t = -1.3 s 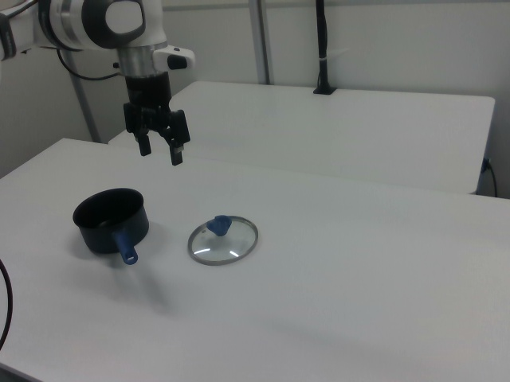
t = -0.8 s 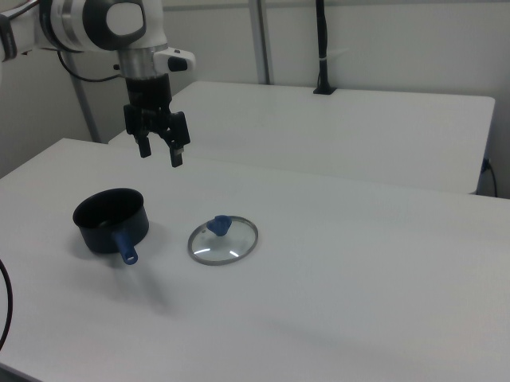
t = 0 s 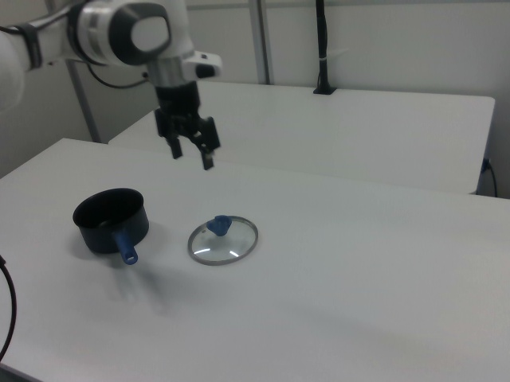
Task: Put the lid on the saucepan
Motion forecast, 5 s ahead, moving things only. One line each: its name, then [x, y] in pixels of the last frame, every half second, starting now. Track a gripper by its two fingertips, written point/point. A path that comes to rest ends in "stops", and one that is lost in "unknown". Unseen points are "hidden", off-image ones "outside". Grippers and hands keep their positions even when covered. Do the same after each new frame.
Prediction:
glass lid with blue knob: [223, 240] [223, 240] [223, 240] [222, 240] [221, 239] [200, 220] [178, 202] [156, 183] [112, 185] [108, 197] [105, 202]
gripper: [209, 168]/[181, 159] [239, 202]/[210, 193] [234, 222]/[207, 215] [234, 229]/[209, 220] [230, 231]/[213, 225] [232, 224]/[216, 218] [226, 188]/[210, 180] [165, 175]/[149, 170] [120, 175]/[104, 172] [115, 187]/[100, 183] [118, 197]/[103, 195]

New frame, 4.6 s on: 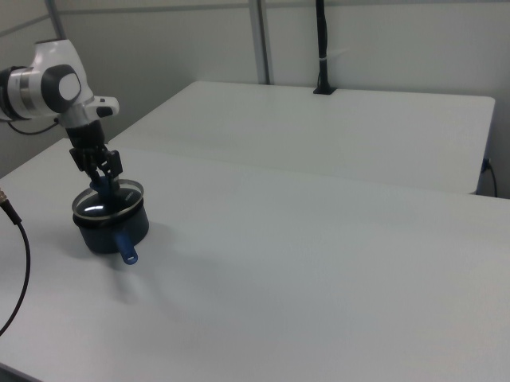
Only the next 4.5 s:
glass lid with blue knob: [108, 199] [105, 203] [102, 207] [101, 207] [101, 207] [103, 206] stops
gripper: [116, 190]/[100, 187] [118, 197]/[103, 195] [110, 199]/[95, 197] [107, 199]/[92, 197] [109, 199]/[93, 196] [118, 195]/[95, 190] [126, 173]/[102, 167] [127, 169]/[103, 164] [173, 162]/[146, 154] [199, 164]/[171, 155]

